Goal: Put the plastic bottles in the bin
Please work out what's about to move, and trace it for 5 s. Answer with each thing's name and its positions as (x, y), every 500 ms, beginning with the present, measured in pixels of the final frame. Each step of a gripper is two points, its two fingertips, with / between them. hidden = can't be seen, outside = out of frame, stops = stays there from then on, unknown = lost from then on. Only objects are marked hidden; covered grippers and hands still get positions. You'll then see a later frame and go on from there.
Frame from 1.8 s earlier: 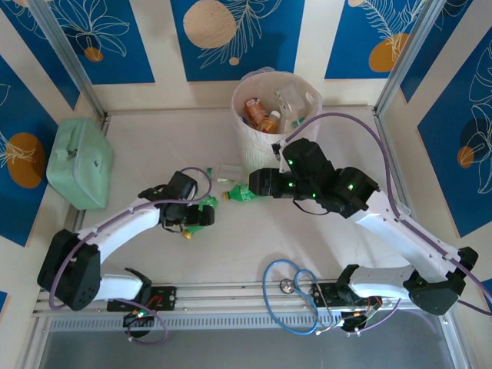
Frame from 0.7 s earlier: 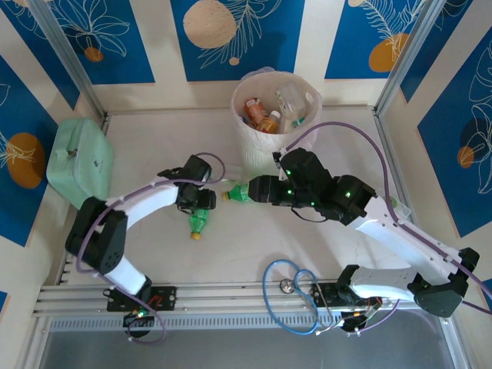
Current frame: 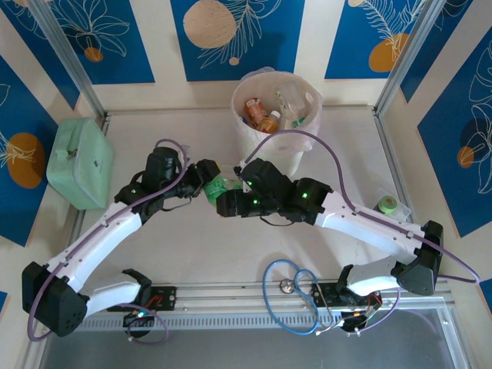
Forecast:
green plastic bottle with yellow cap: (214, 188) (218, 184) (233, 153) (248, 122) (263, 91) (253, 102) (247, 110) stops
green plastic bottle with yellow cap: (248, 191) (248, 191) (248, 191) (248, 191) (248, 191) (248, 191) (248, 191) (248, 191) (248, 191) (252, 196) (258, 201)
robot's left gripper: (210, 179)/(220, 170) (214, 176)/(221, 165) (214, 173)/(219, 161) (198, 175)/(214, 160) (183, 178)/(205, 170) (182, 189)/(205, 181) (183, 191)/(207, 183) (206, 195)/(226, 190) (229, 186)/(248, 188) (246, 189)/(263, 198) (256, 193)/(272, 207)
robot's right gripper: (220, 205)/(236, 204) (220, 204)/(236, 202) (221, 205)/(231, 204) (226, 204)/(234, 203) (257, 122)/(265, 125) (255, 98)/(268, 103) (254, 106)/(271, 111) (259, 174)/(275, 175) (270, 188)/(285, 190) (273, 187)/(289, 190) (279, 187)/(294, 190)

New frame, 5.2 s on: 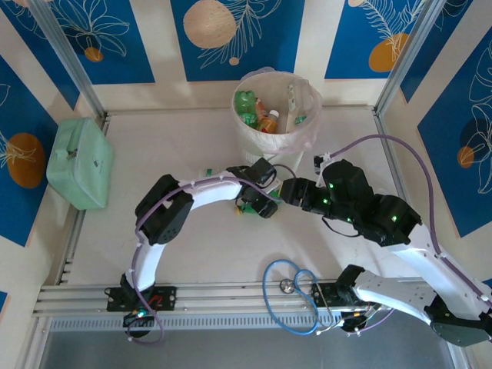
green plastic bottle with yellow cap: (260, 203) (258, 196) (234, 137) (261, 96) (281, 111) stops
clear plastic bottle with white cap: (224, 175) (224, 175) (224, 175) (224, 175) (224, 175) (224, 175) (224, 176) (225, 179) (227, 182) stops
robot's left gripper: (256, 198)/(270, 211) (254, 192)/(267, 201) (233, 136)/(248, 136) (263, 90)/(276, 84) (265, 91)/(284, 81) (176, 128)/(194, 115) (191, 176)/(204, 161) (199, 151)/(211, 141) (206, 174)/(218, 166) (219, 189)/(238, 183) (217, 184)/(239, 185)
robot's right gripper: (283, 187)/(298, 190) (288, 187)/(303, 191) (286, 188)/(301, 191) (279, 197)/(293, 199) (282, 197)/(296, 199) (273, 199)/(288, 201) (267, 203)/(282, 204) (264, 205)/(279, 205) (264, 202)/(279, 203) (265, 201)/(280, 202) (269, 201)/(284, 202)

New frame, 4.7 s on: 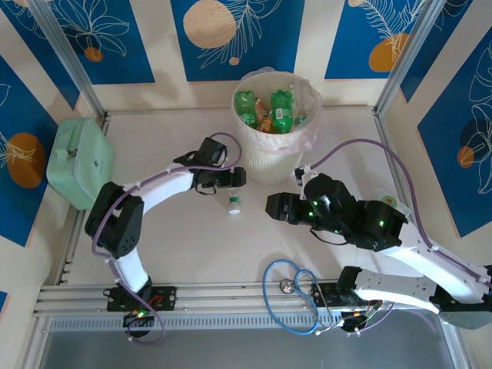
clear plastic bottle with white cap: (233, 189) (224, 182) (215, 175) (224, 130) (248, 88) (263, 87) stops
robot's left gripper: (218, 181)/(241, 180) (217, 186)/(234, 187) (212, 184)/(226, 184) (204, 114)/(221, 113) (243, 73)/(260, 72) (245, 65)/(271, 64) (226, 85)/(246, 85) (188, 164)/(206, 164) (182, 197)/(199, 195) (184, 199)/(202, 198) (185, 194)/(203, 193)
robot's right gripper: (268, 201)/(282, 202) (269, 202)/(284, 203) (269, 202)/(284, 203) (272, 201)/(286, 202) (271, 202)/(285, 204) (276, 198)/(291, 201) (279, 173)/(293, 177) (263, 83)/(274, 87) (261, 74)/(270, 78) (260, 91)/(269, 94) (257, 89)/(269, 91)

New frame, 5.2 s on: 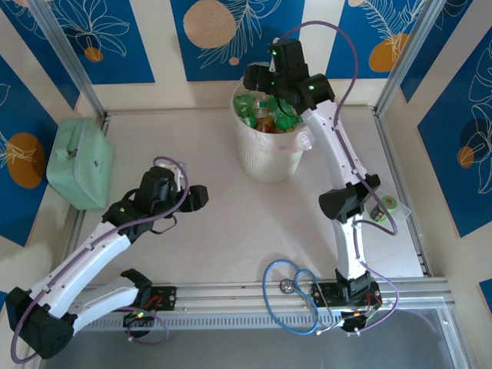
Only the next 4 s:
green plastic bottle with yellow cap: (246, 113) (246, 113) (246, 115) (249, 125) stops
green plastic bottle with yellow cap: (282, 114) (282, 114) (283, 117) (286, 127) stops
clear plastic bottle with white cap: (261, 89) (260, 89) (262, 91) (266, 101) stops
white bin with plastic liner: (274, 125) (274, 125) (275, 128) (277, 138) stops
robot's left gripper: (187, 193)/(205, 192) (187, 194)/(205, 192) (188, 194)/(205, 193) (188, 194)/(205, 193) (187, 194)/(206, 192) (163, 168)/(192, 164) (135, 176)/(165, 172) (127, 187)/(155, 182) (141, 176)/(167, 175)
robot's right gripper: (252, 77)/(275, 80) (251, 86)/(275, 88) (254, 88)/(269, 88) (263, 96)/(276, 100) (258, 92)/(281, 98) (282, 119)/(310, 123) (324, 185)/(353, 194) (324, 189)/(351, 193) (318, 172)/(343, 174)

